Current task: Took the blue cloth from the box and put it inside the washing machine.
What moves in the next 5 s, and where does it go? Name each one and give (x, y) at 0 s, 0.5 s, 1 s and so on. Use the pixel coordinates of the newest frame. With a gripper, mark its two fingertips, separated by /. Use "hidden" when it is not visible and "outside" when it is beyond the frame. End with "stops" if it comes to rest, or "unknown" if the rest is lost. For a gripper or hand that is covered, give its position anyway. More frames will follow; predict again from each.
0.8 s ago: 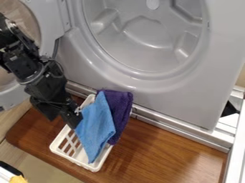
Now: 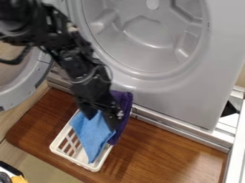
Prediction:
blue cloth: (95, 126) (94, 127) (93, 127) (89, 126) (92, 116) (105, 91) (118, 66) (130, 65) (139, 63) (142, 63) (146, 62)
black robot gripper: (90, 119)/(113, 130) (93, 123)/(111, 133) (92, 125)/(106, 133) (87, 125)/(95, 129) (89, 113)/(93, 116) (102, 87)/(106, 89) (115, 60)/(119, 62) (131, 56)/(135, 58) (144, 56)/(148, 59) (142, 56)/(152, 62) (137, 56)/(155, 65)

